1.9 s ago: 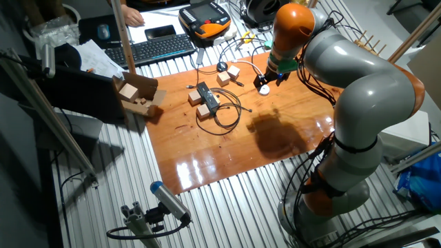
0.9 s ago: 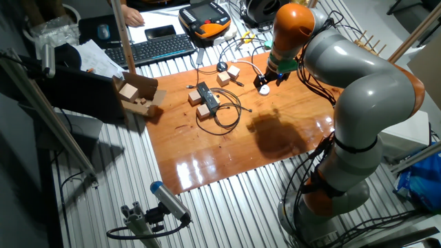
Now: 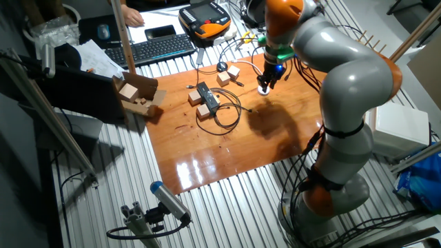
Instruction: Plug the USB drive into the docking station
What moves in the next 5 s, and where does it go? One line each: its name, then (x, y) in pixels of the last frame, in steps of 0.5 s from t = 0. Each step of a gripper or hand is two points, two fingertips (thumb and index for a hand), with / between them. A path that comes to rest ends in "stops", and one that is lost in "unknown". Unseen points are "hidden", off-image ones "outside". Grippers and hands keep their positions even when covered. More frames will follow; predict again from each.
black USB plug with cable: (238, 83) (238, 83) (238, 83) (238, 83) (239, 81) (238, 63) (220, 23) (214, 13) (210, 17) (210, 18) (211, 21)
human hand: (141, 19)/(144, 24) (141, 19)/(145, 24) (154, 15)/(157, 20) (184, 26)/(184, 32) (220, 61)/(218, 66) (218, 56)/(216, 60) (212, 48)/(209, 53) (210, 43)/(209, 49) (207, 48)/(204, 53) stops

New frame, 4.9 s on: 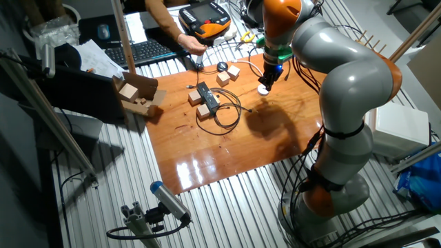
black USB plug with cable: (211, 19) (212, 29) (213, 39) (207, 47) (202, 55) (204, 59) (205, 62) (206, 65) (211, 62) (211, 51) (208, 43)
human hand: (205, 47)/(203, 52) (208, 42)/(208, 48) (211, 38)/(213, 43) (208, 42)/(208, 48) (206, 49)/(203, 55) (206, 55)/(203, 62) (207, 58)/(204, 65) (208, 64)/(205, 70) (217, 63)/(215, 70) (215, 50)/(212, 56) (207, 40)/(208, 45)

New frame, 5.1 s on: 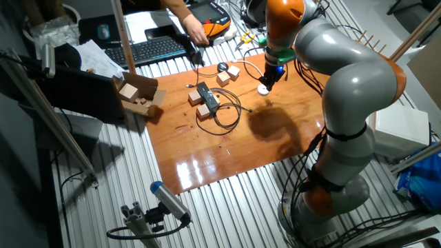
black USB plug with cable: (207, 42) (212, 48) (232, 63) (235, 68) (240, 73) (241, 73) (240, 71) (238, 70) (238, 70) (238, 66) (240, 65)
human hand: (205, 39)/(208, 43) (211, 47)/(214, 52) (231, 63)/(228, 69) (234, 68)/(233, 73) (238, 73)/(240, 77) (239, 73)/(242, 78) (238, 72)/(242, 76) (236, 72)/(240, 74) (235, 72)/(239, 74) (236, 68)/(240, 70) (237, 67)/(241, 70)

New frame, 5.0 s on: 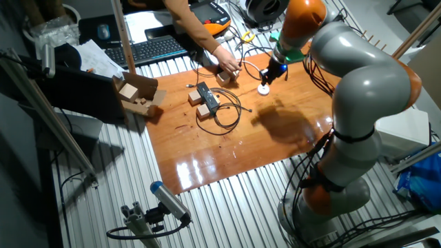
black USB plug with cable: (240, 65) (242, 67) (243, 71) (244, 74) (243, 76) (243, 76) (244, 76) (245, 76) (246, 75) (242, 83) (238, 90)
human hand: (237, 67)/(241, 70) (238, 70)/(243, 72) (240, 72)/(244, 75) (241, 74)/(243, 78) (242, 75)/(242, 80) (242, 75)/(242, 80) (242, 75)/(243, 80) (230, 66)/(230, 70) (197, 43)/(194, 48) (159, 11)/(157, 16) (149, 11)/(150, 17)
gripper: (262, 85)/(267, 84) (252, 78)/(257, 76) (246, 76)/(251, 75) (245, 77)/(250, 76) (244, 78)/(249, 76) (244, 78)/(249, 76) (246, 77)/(248, 76) (246, 77)/(248, 76) (247, 77)/(249, 76) (241, 86)/(243, 85) (237, 93)/(239, 93)

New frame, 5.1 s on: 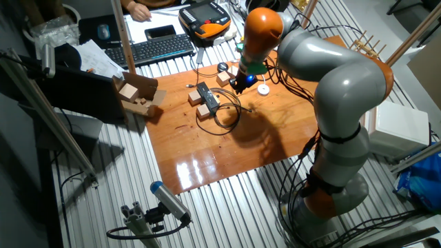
black USB plug with cable: (238, 92) (238, 92) (238, 92) (238, 92) (227, 87) (216, 90) (210, 94) (208, 97) stops
gripper: (237, 93)/(239, 92) (237, 93)/(239, 92) (237, 93)/(239, 92) (237, 93)/(239, 92) (225, 89)/(227, 89) (216, 92)/(218, 91) (211, 95)/(213, 94) (210, 97)/(212, 96) stops

